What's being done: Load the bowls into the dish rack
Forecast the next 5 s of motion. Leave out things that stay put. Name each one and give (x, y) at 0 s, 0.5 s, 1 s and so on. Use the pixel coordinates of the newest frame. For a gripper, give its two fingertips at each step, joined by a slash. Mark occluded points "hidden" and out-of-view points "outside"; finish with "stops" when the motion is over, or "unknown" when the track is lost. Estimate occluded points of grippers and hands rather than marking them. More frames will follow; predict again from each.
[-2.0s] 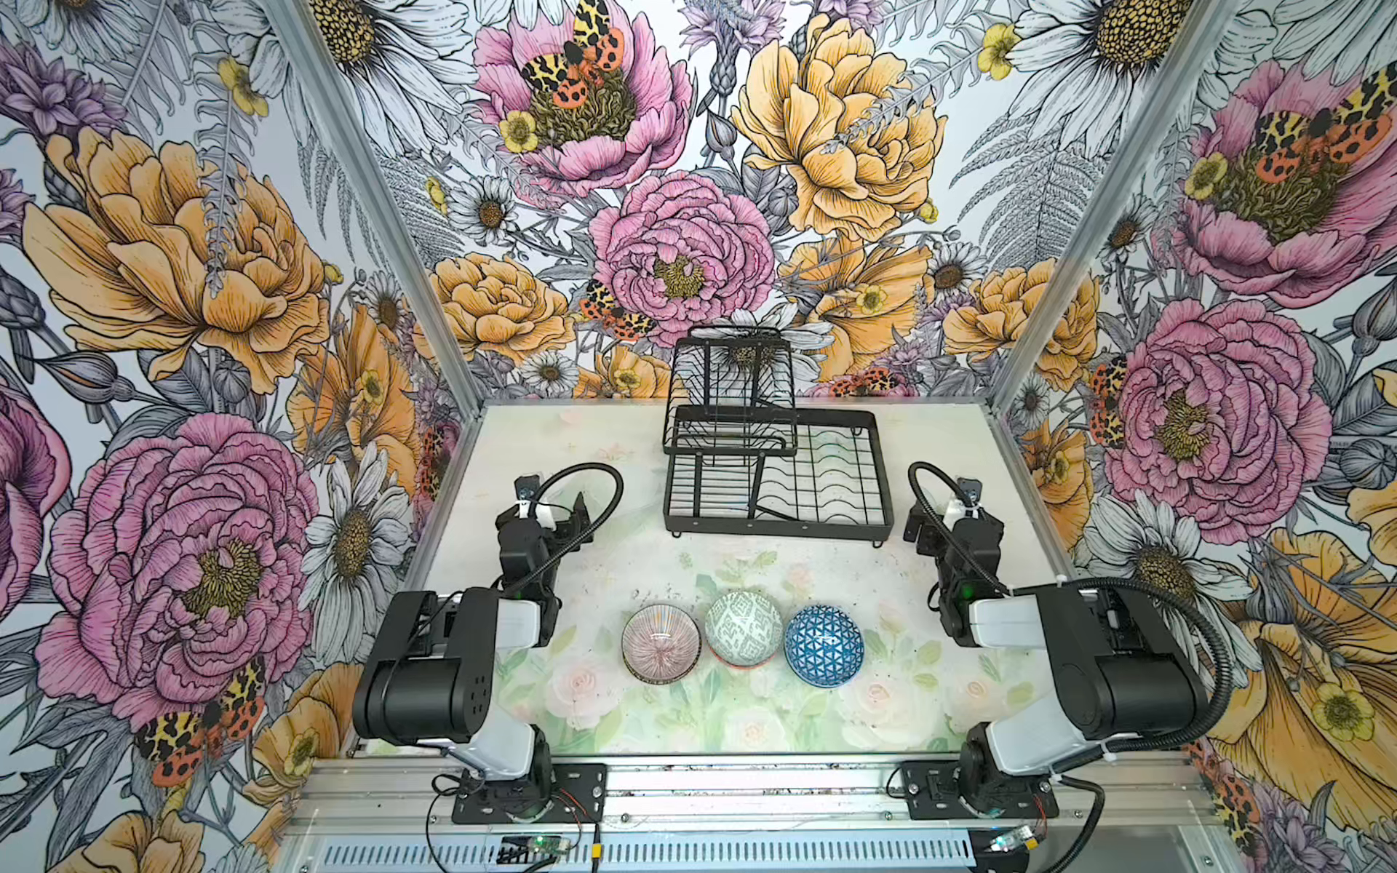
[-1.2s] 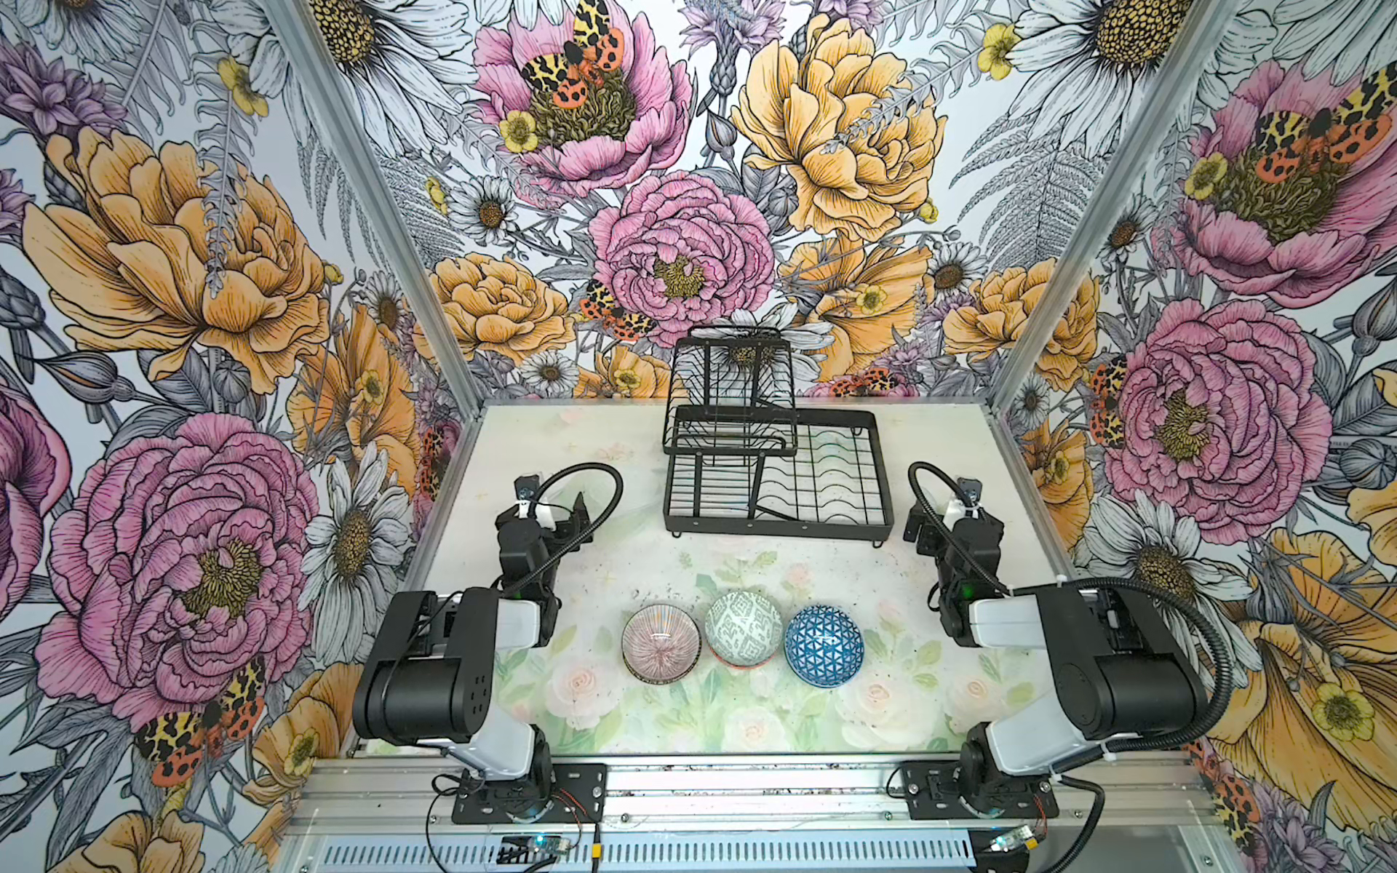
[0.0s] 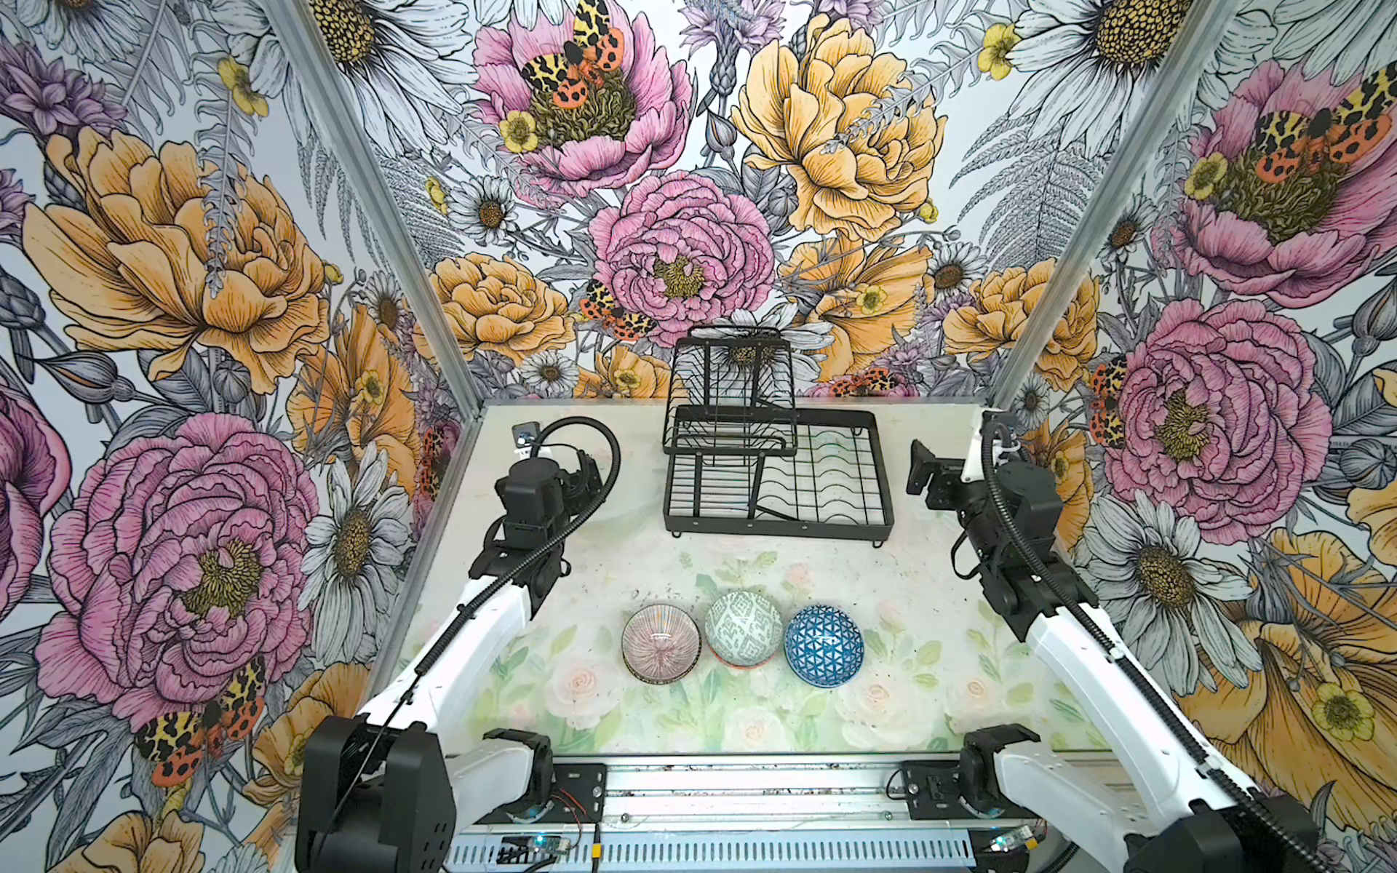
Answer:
robot's left gripper: (529, 472)/(588, 460) (564, 542)/(623, 532) (593, 602)/(649, 592) (607, 636)/(642, 630) (618, 637)/(628, 636) (626, 632)/(627, 631) stops
robot's right gripper: (915, 444)/(980, 447) (849, 488)/(903, 484) (814, 504)/(866, 494) stops

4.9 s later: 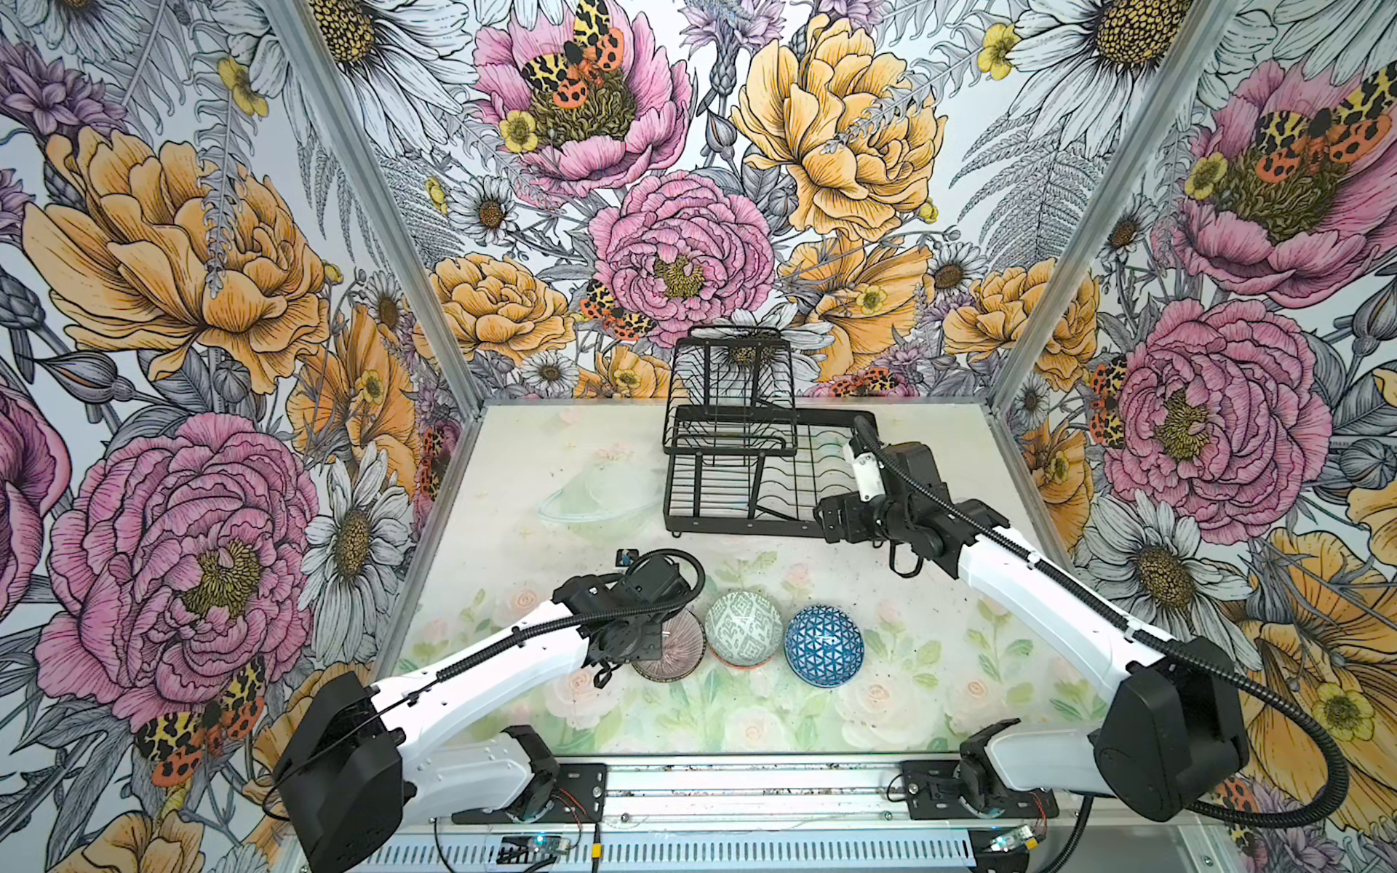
pink striped bowl: (666, 639) (670, 614) (674, 588) (721, 521) (757, 485) (781, 476) (795, 480) (800, 486) (811, 494) (834, 495) (865, 486)
robot's left gripper: (630, 639)/(633, 639) (625, 635)/(628, 635) (627, 589)/(630, 589) (687, 505)/(690, 506) (729, 476)/(732, 477) (756, 467)/(759, 467) (772, 463)/(775, 464) (777, 469)/(780, 469) (734, 461)/(785, 477) (691, 469)/(749, 486) (681, 472)/(737, 488)
robot's right gripper: (817, 512)/(869, 501) (817, 511)/(869, 500) (817, 511)/(868, 499) (819, 499)/(868, 488) (816, 485)/(864, 475) (803, 489)/(844, 484) (812, 477)/(833, 476) (822, 475)/(830, 475) (825, 486)/(833, 486) (853, 486)/(862, 485) (887, 471)/(897, 467)

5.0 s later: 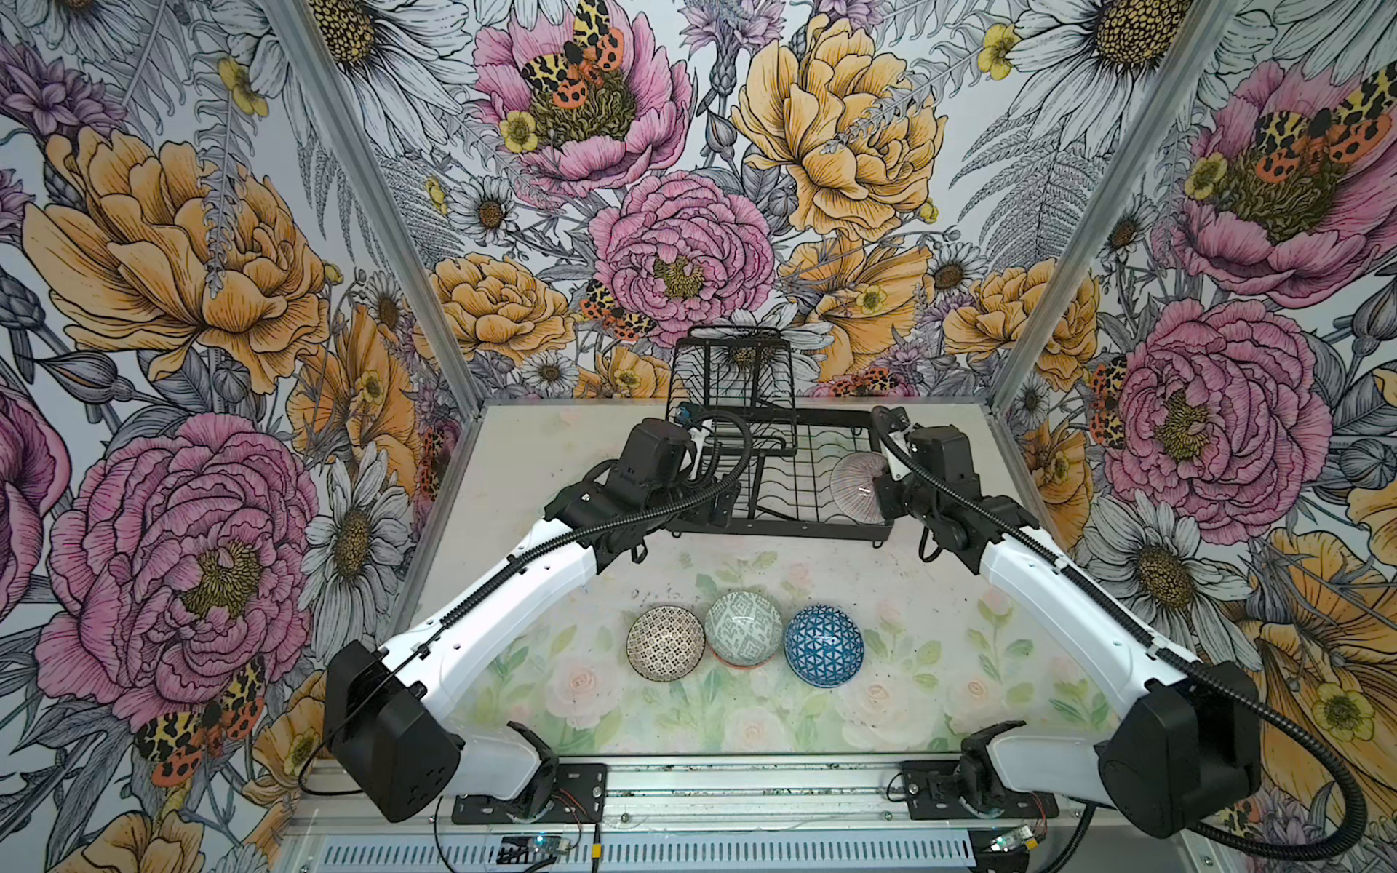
pink striped bowl: (864, 487) (875, 480) (864, 474) (835, 460) (809, 444) (791, 434) (783, 432) stops
robot's right gripper: (886, 472)/(895, 469) (887, 441)/(895, 435) (862, 439)/(867, 432) (838, 429)/(842, 422) (815, 411)/(818, 404) (795, 407)/(798, 401) (784, 407)/(786, 401) stops

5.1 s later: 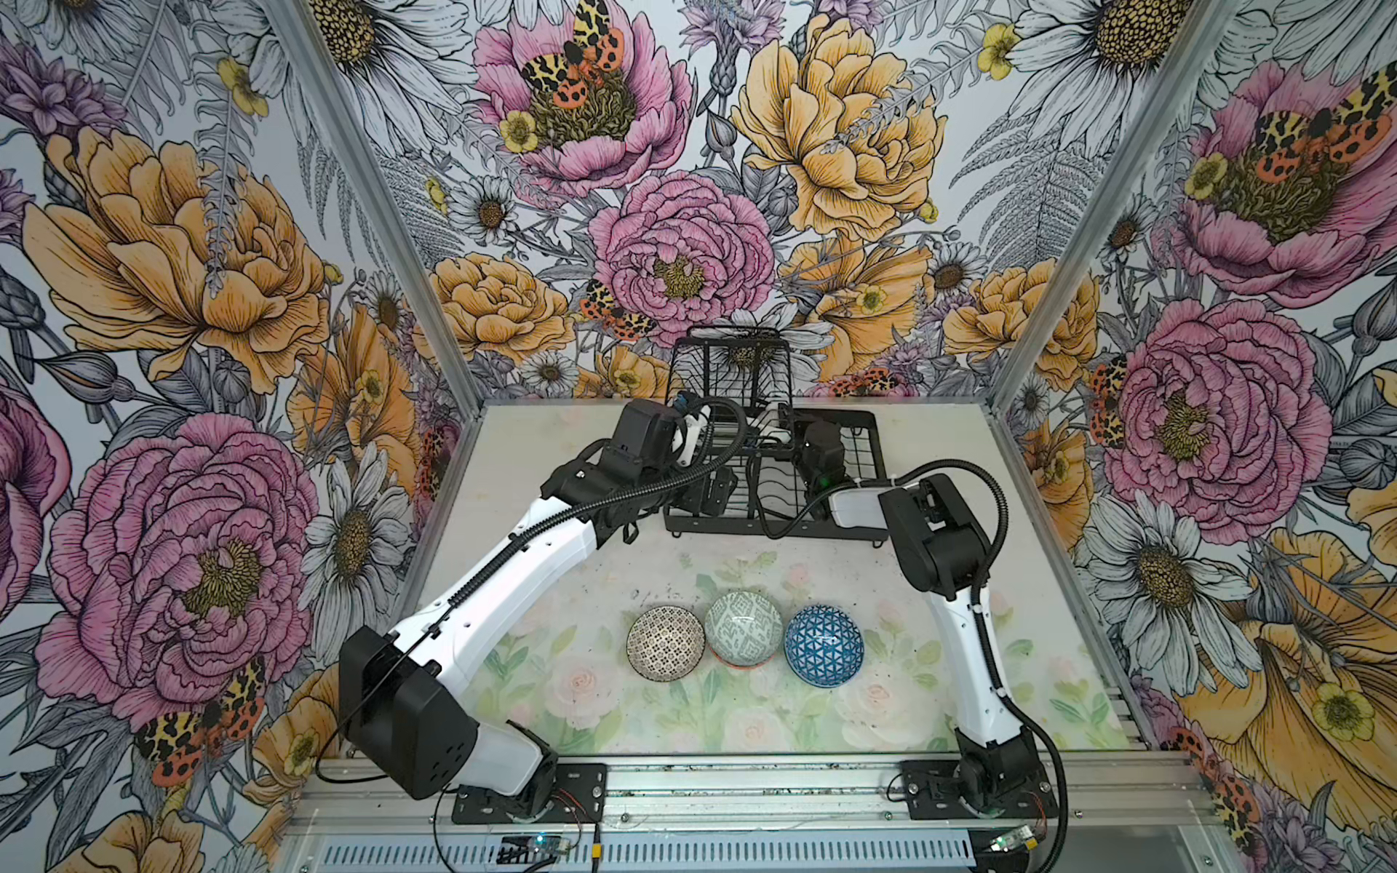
robot's left gripper: (682, 467)/(736, 483) (682, 467)/(736, 484) (682, 469)/(736, 485) (683, 471)/(736, 488) (683, 472)/(736, 489) (682, 474)/(735, 491) (666, 479)/(720, 496) (655, 501)/(709, 518) stops
robot's right gripper: (779, 409)/(782, 404) (774, 414)/(777, 408) (774, 416)/(778, 408) (773, 421)/(782, 402) (769, 427)/(787, 391) (789, 432)/(813, 391) (810, 471)/(841, 429) (826, 501)/(861, 460) (822, 497)/(854, 454) (811, 492)/(840, 447) (830, 504)/(860, 460)

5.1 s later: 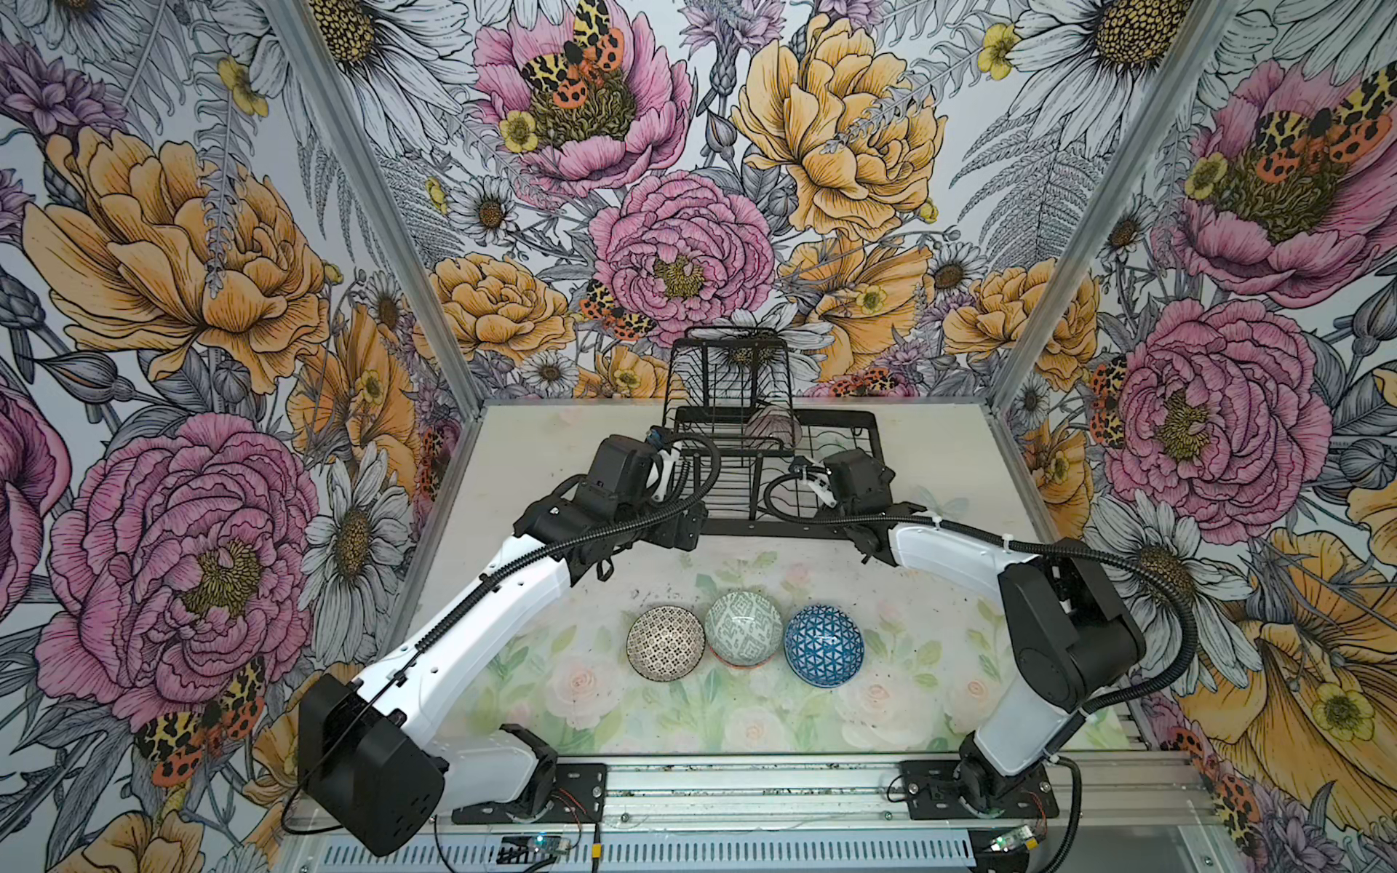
robot's left gripper: (650, 500)/(705, 516) (646, 501)/(701, 517) (650, 532)/(704, 551) (678, 581)/(732, 601) (693, 614)/(731, 627) (707, 628)/(720, 632) (715, 624)/(717, 625) (716, 616)/(718, 617) (716, 612)/(717, 613) (711, 611)/(721, 616) (706, 615)/(725, 623)
robot's right gripper: (835, 505)/(865, 462) (851, 501)/(895, 465) (833, 482)/(889, 458) (825, 496)/(880, 478) stops

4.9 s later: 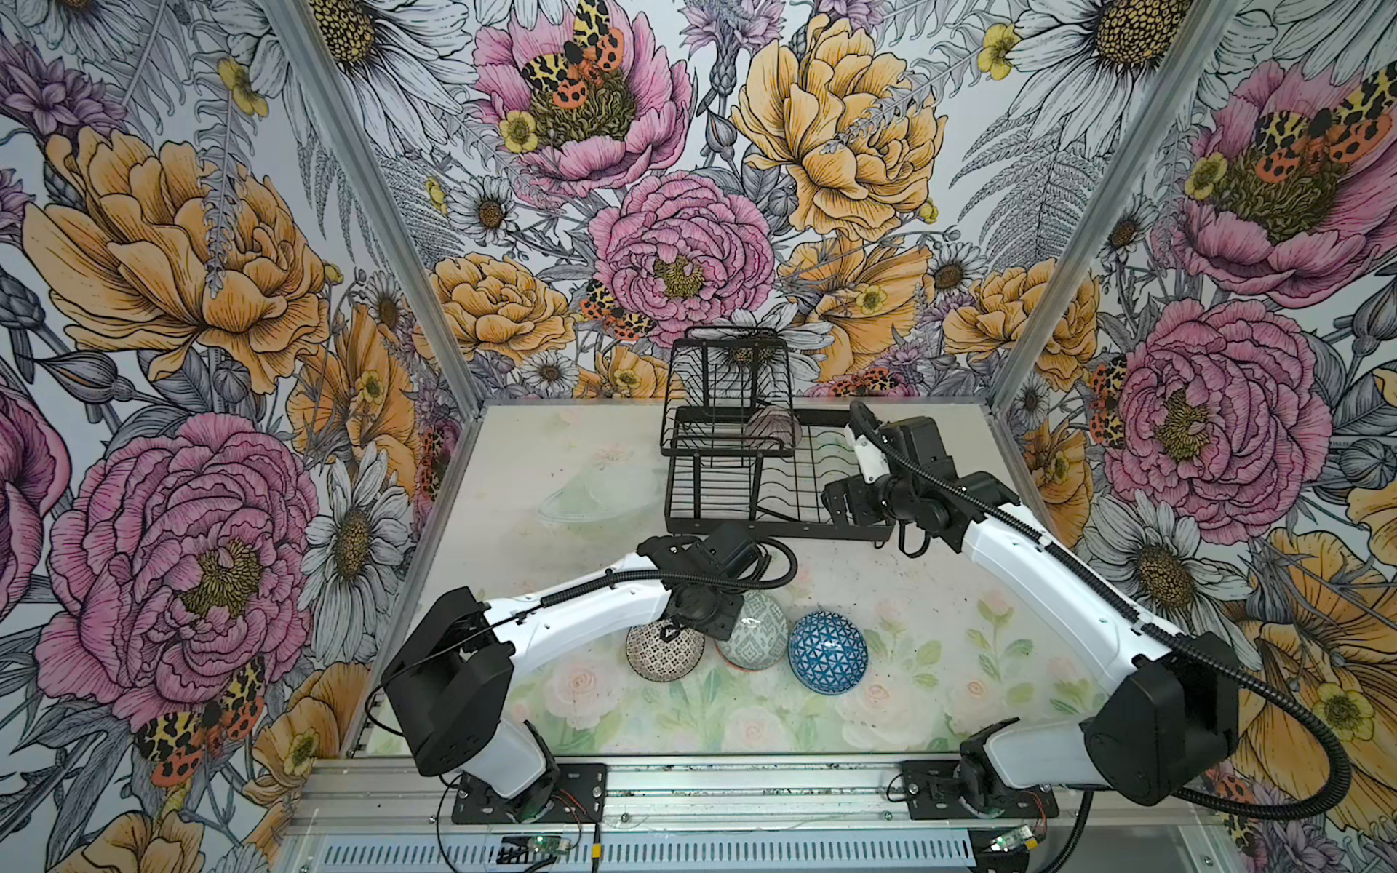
green patterned bowl: (751, 631) (751, 631) (751, 631) (753, 612) (763, 576) (775, 537) (788, 497) (803, 488) (831, 486) (874, 457) (877, 434)
robot's left gripper: (705, 614)/(725, 623) (717, 615)/(725, 618) (721, 615)/(723, 616) (719, 604)/(722, 605) (721, 541)/(723, 541) (737, 491)/(740, 492) (750, 479)/(753, 479) (762, 477)/(765, 477) (698, 479)/(758, 497) (686, 494)/(744, 512) (689, 493)/(744, 511)
robot's right gripper: (825, 498)/(879, 482) (826, 501)/(879, 484) (826, 502)/(880, 484) (827, 500)/(881, 482) (827, 491)/(880, 476) (810, 489)/(855, 479) (802, 483)/(831, 480) (815, 483)/(821, 483) (848, 485)/(855, 485) (903, 445)/(910, 444) (892, 409)/(899, 405)

